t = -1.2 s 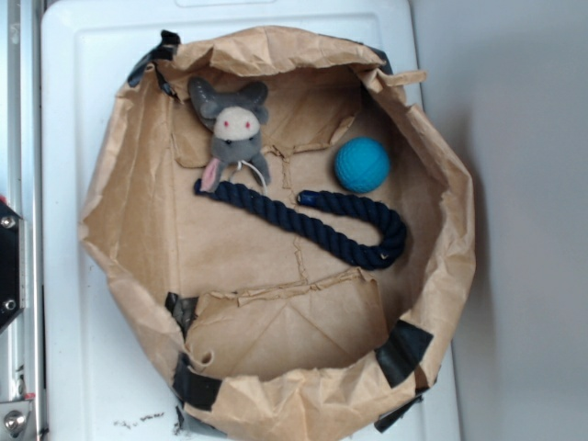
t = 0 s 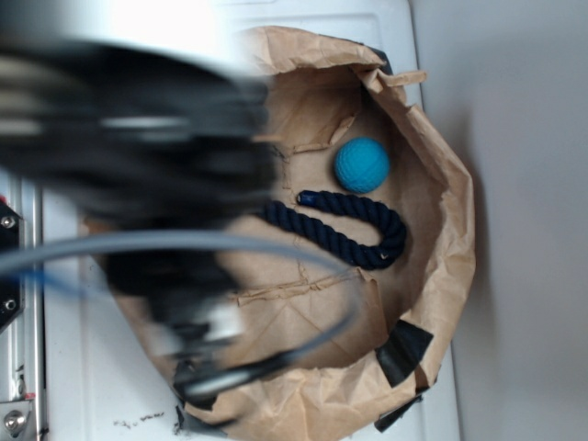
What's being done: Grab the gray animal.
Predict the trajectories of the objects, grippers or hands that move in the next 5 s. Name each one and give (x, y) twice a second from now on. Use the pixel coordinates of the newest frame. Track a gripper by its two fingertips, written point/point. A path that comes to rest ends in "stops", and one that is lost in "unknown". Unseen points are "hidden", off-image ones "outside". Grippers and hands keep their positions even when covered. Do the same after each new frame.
blue ball: (361, 164) (361, 164) (361, 164) (356, 164) (352, 164) (351, 163) (351, 163) (350, 164) (350, 164) (346, 161) (343, 157)
black robot gripper: (129, 216)/(188, 322) (209, 158)/(276, 234) (225, 145)/(294, 214) (216, 146)/(283, 207) (206, 147)/(273, 200) (223, 142)/(293, 193) (225, 136)/(300, 182) (198, 130)/(274, 168) (237, 118)/(311, 161) (234, 113)/(308, 157) (232, 109)/(305, 152)

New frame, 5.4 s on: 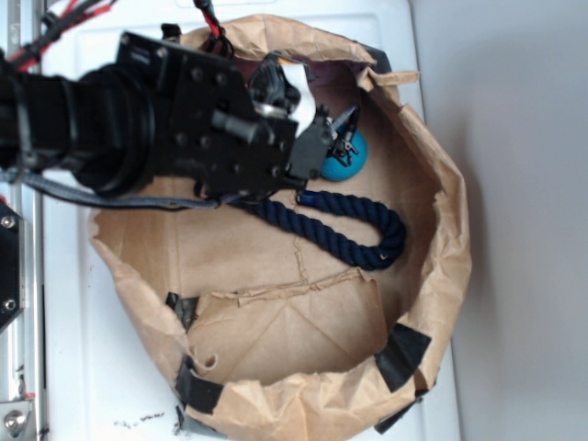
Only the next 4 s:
gray plush animal: (230, 137) (225, 155) (223, 161) (223, 161) (223, 161) (224, 162) (231, 170) (226, 194) (227, 187)
blue ball: (340, 153) (344, 157) (364, 149) (350, 162) (346, 165) stops
navy rope: (321, 223) (318, 228) (317, 229) (317, 229) (317, 229) (317, 229) (316, 231) (314, 235) (314, 235)
black robot gripper: (230, 106)/(303, 149) (219, 105)/(280, 142) (198, 87)/(280, 133) (194, 102)/(269, 151) (197, 115)/(265, 168) (207, 118)/(268, 167) (220, 135)/(253, 161) (217, 150)/(244, 170) (218, 141)/(249, 163)

